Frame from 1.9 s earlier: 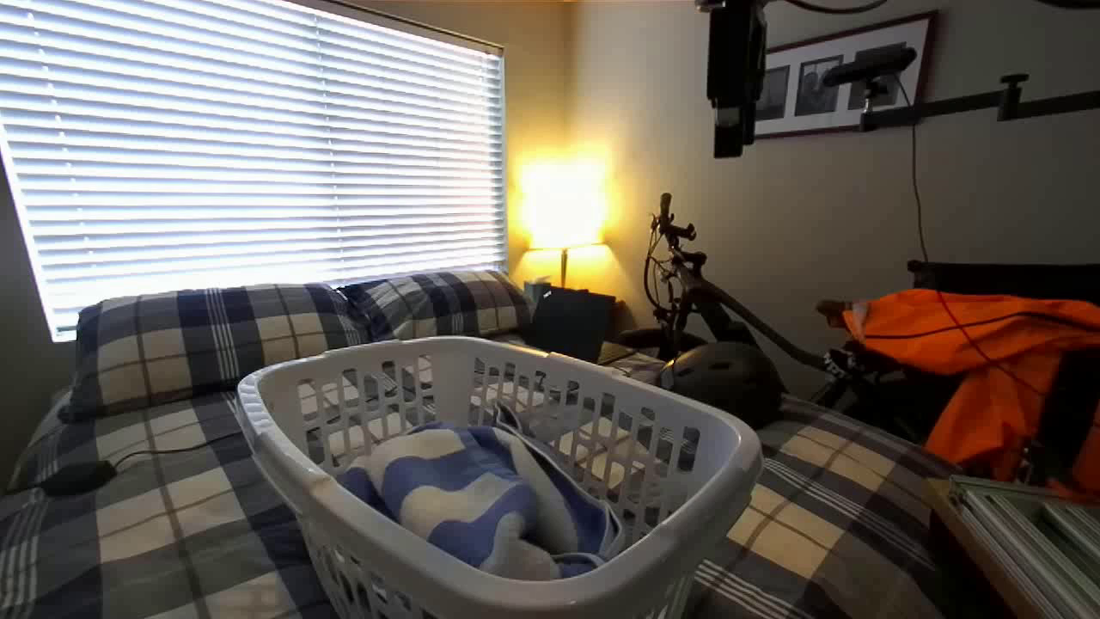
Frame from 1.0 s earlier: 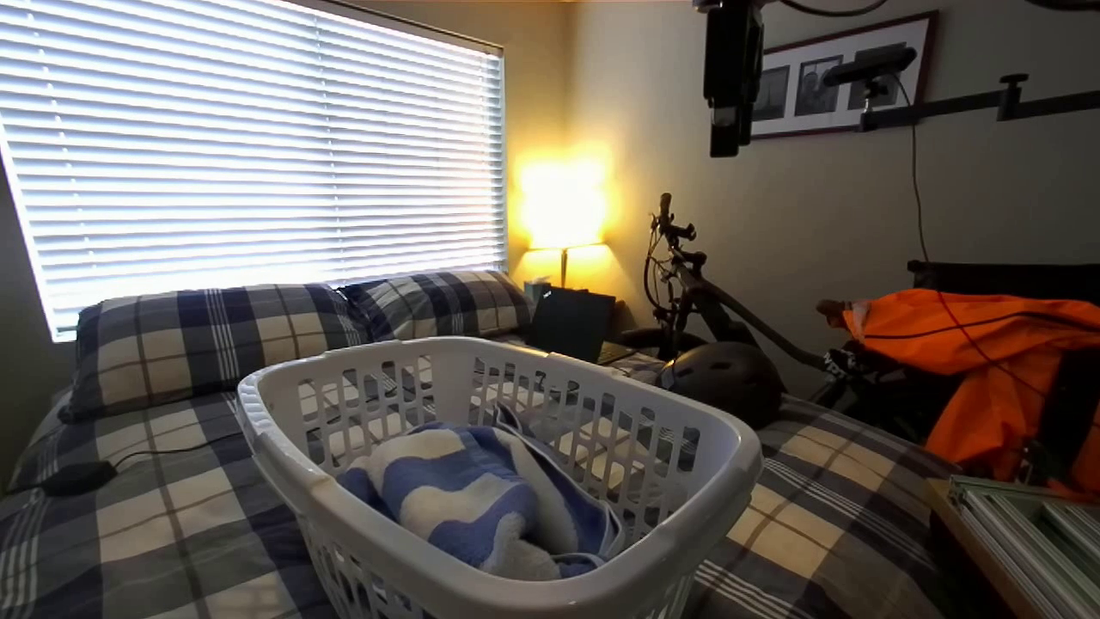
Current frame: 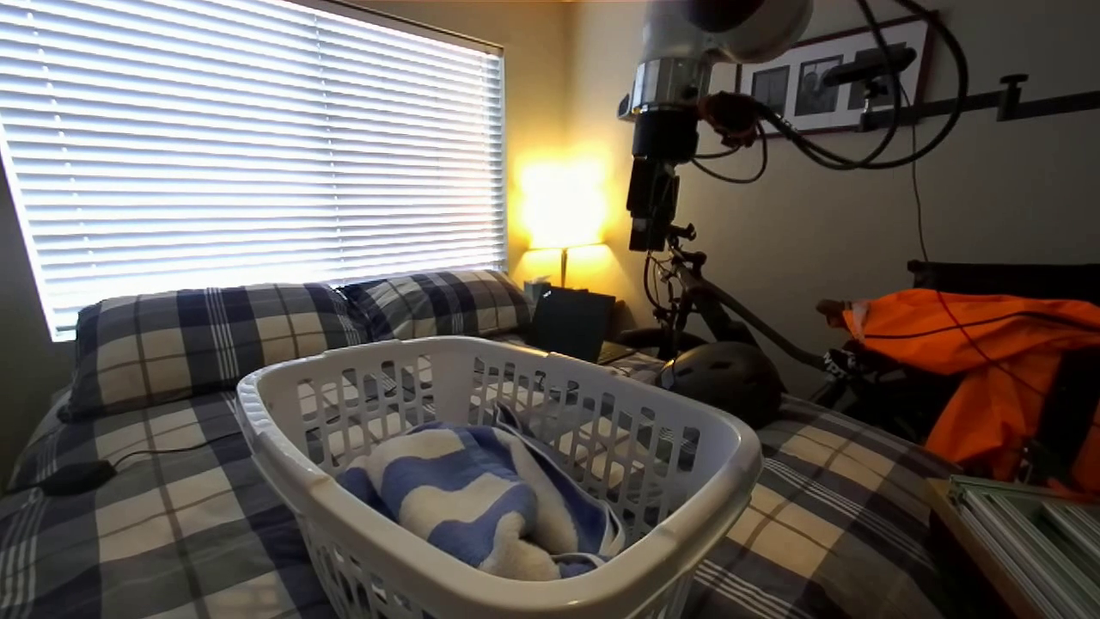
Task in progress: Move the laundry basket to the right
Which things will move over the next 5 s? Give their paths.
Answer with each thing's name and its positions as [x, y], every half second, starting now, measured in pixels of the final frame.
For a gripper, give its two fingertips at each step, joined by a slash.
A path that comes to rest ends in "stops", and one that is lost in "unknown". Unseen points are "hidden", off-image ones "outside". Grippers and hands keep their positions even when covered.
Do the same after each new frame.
white laundry basket: [497, 490] [497, 490] [497, 490] [497, 490] [497, 490] [497, 490] [497, 490] [496, 490] [489, 484] [485, 462] [516, 432]
blue and white striped towel: [479, 500] [479, 500] [479, 500] [479, 500] [479, 500] [479, 500] [479, 500] [479, 500] [476, 495] [481, 467] [501, 433]
gripper: [656, 250]/[639, 251] [641, 315]/[615, 318] [632, 342]/[601, 351] [632, 342]/[601, 352] [628, 352]/[597, 362] [604, 368]/[576, 379] [585, 384]/[573, 388] [585, 387]/[575, 391] [573, 377]/[564, 380] [553, 335]/[543, 338] [578, 316]/[568, 318]

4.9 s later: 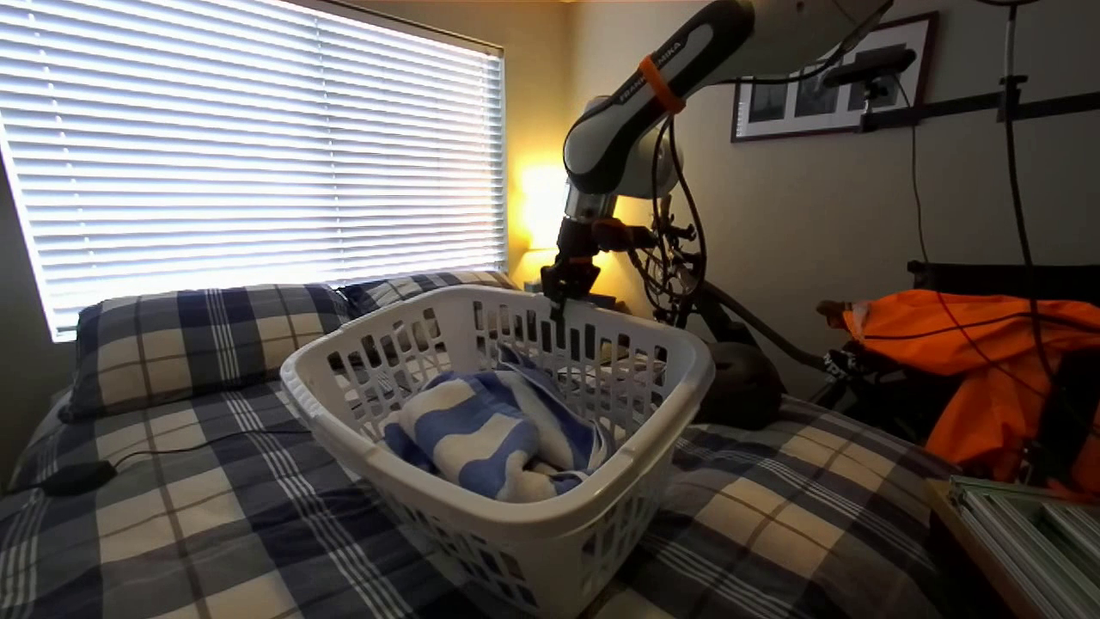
white laundry basket: [505, 437] [542, 420] [543, 423] [547, 408] [550, 393] [556, 382] [553, 378] [542, 380] [493, 378] [480, 385] [483, 386]
blue and white striped towel: [495, 438] [517, 420] [517, 425] [524, 412] [532, 399] [545, 386] [547, 385] [537, 388] [486, 385] [471, 394] [473, 394]
gripper: [567, 318]/[557, 320] [606, 322]/[597, 322] [606, 325]/[597, 325] [604, 333]/[594, 332] [615, 321]/[604, 319] [631, 317]/[620, 315] [631, 316]/[620, 314] [622, 318]/[611, 315] [592, 308]/[580, 304] [595, 322]/[582, 319] [600, 328]/[587, 325]

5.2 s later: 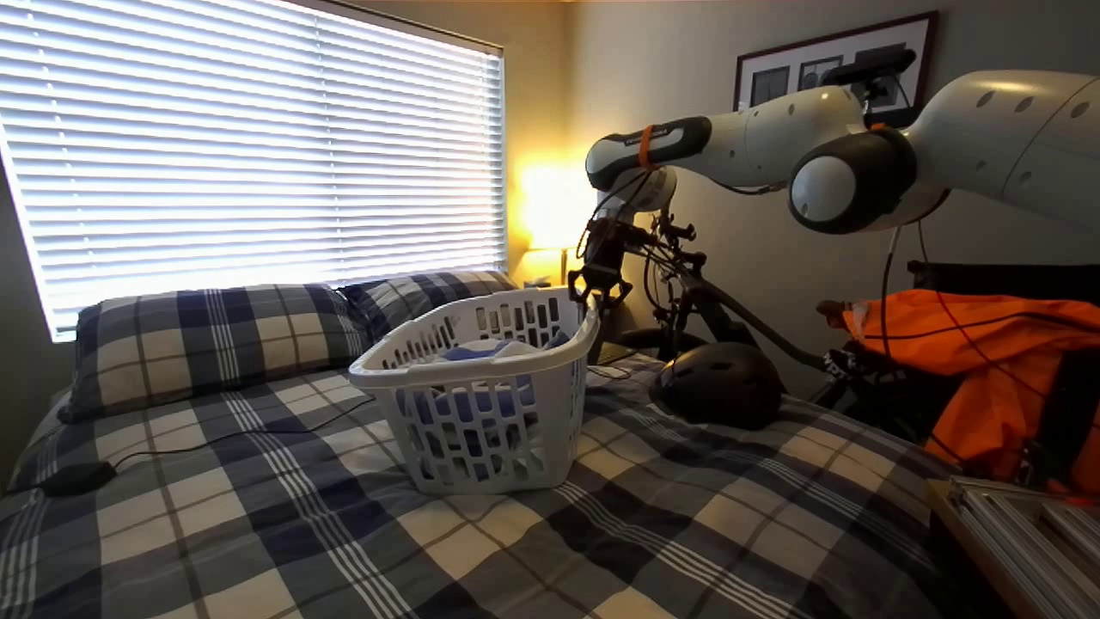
gripper: [599, 328]/[587, 325] [601, 328]/[585, 324] [610, 319]/[573, 311] [621, 305]/[587, 300] [596, 295]/[568, 291] [596, 298]/[569, 294] [588, 316]/[565, 318] [590, 314]/[579, 322] [558, 327]/[563, 334] [535, 341]/[549, 347] [521, 346]/[528, 355]

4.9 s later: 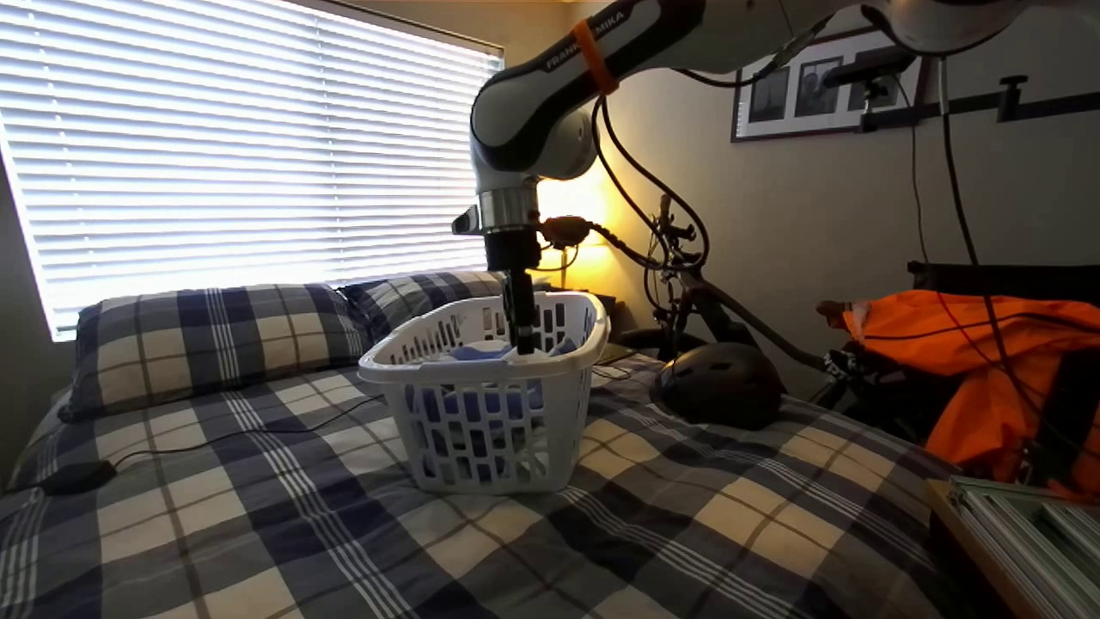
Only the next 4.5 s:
gripper: [520, 346]/[527, 354] [519, 347]/[524, 357] [498, 361]/[493, 375] [487, 381]/[482, 389] [466, 364]/[460, 370] [436, 334]/[427, 339] [435, 303]/[424, 306] [436, 297]/[416, 302] [448, 299]/[407, 318] [461, 307]/[426, 328]

